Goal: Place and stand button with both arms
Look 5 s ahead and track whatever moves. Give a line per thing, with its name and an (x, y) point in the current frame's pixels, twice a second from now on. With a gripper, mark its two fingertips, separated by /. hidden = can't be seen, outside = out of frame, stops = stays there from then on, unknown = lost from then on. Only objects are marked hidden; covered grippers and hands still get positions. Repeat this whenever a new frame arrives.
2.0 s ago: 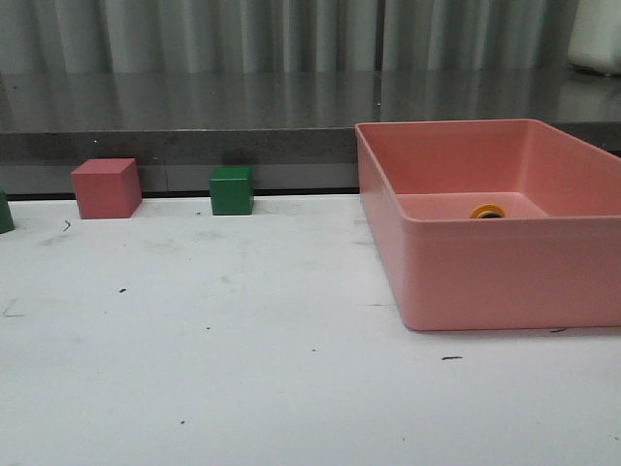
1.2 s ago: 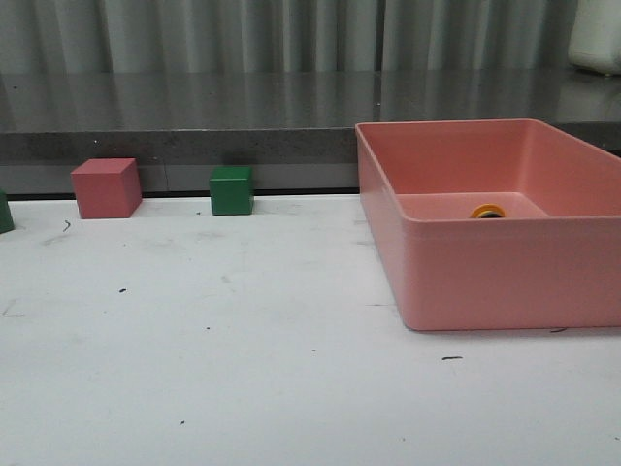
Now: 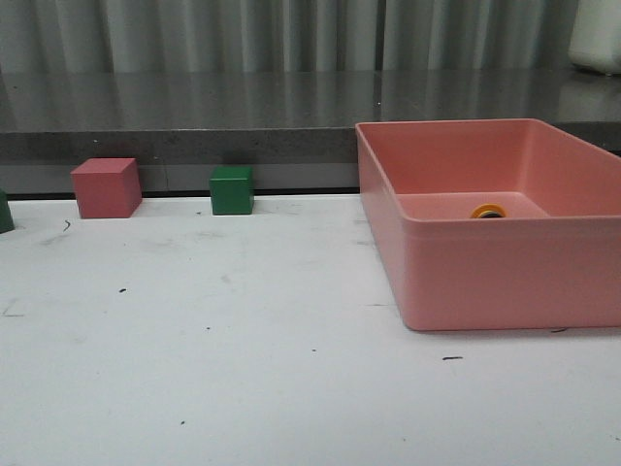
yellow-capped push button: (499, 236) (499, 236) (499, 236) (499, 236) (499, 236) (499, 236) (499, 236) (499, 236) hidden (498, 149) (308, 120)
robot's right gripper: outside outside outside outside (527, 132)/(593, 128) (484, 194)/(544, 194) (478, 237)/(535, 237) (475, 249)/(532, 249) (478, 249)/(515, 249) (474, 154)/(513, 156) (262, 112)/(311, 120)

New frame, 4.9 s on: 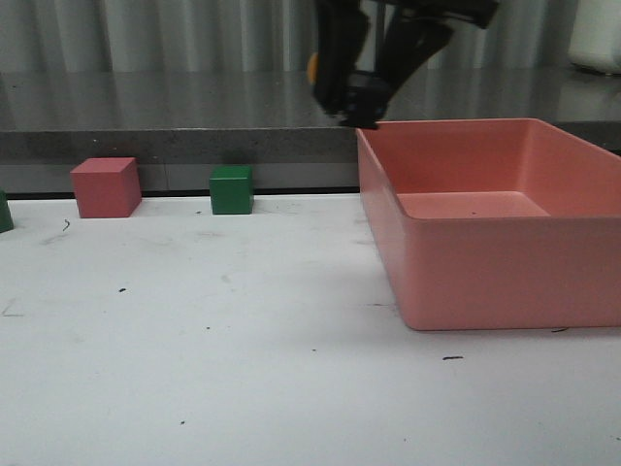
yellow-capped push button: (347, 89) (173, 226) (174, 293) (174, 302) (175, 310) stops
robot's left gripper: outside outside outside outside outside outside outside outside outside outside outside/(55, 55)
robot's right gripper: (321, 100)/(365, 107) (140, 241)/(196, 244) (145, 311)/(196, 311) (145, 321)/(204, 322) (129, 249)/(196, 245) outside outside outside stops

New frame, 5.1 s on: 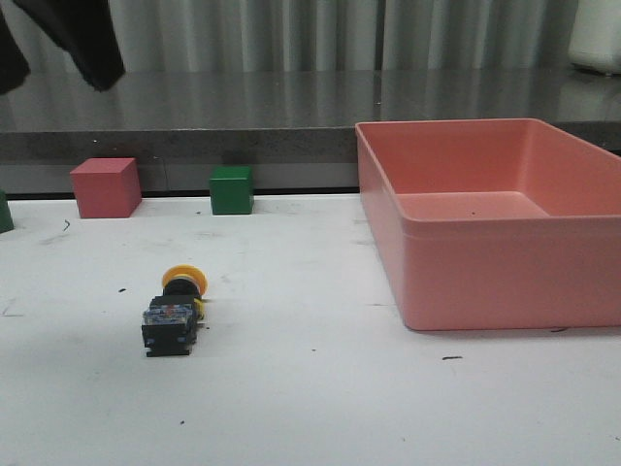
yellow-capped push button: (175, 312) (175, 312) (175, 312) (173, 297) (172, 283) (114, 174) (16, 98) (2, 116) (31, 158) (62, 201) (86, 239)
robot's left gripper: (22, 84)/(97, 82) (115, 183)/(185, 182) (143, 256)/(210, 255) (149, 311)/(214, 310) (171, 293)/(208, 292) (129, 154)/(166, 157) (10, 68)/(49, 70) outside/(7, 81) outside/(32, 148) (54, 173)/(89, 176) (81, 225)/(113, 229)

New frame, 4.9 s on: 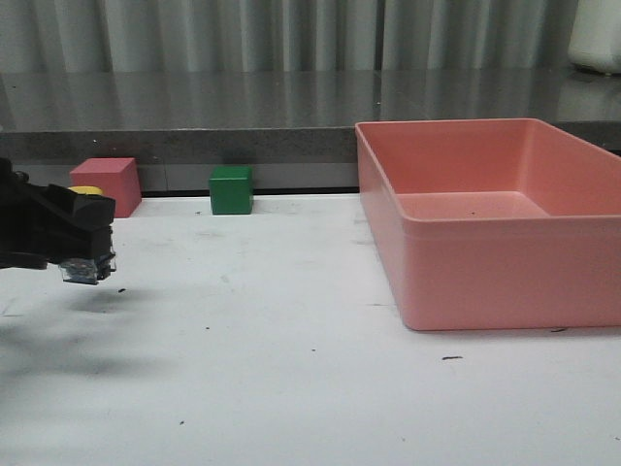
yellow-capped push button: (86, 237) (85, 248) (84, 258) (82, 269) stops
robot's left gripper: (79, 221)/(112, 225) (83, 252)/(115, 256) (53, 270)/(102, 277) outside/(23, 253) outside outside outside outside outside outside outside

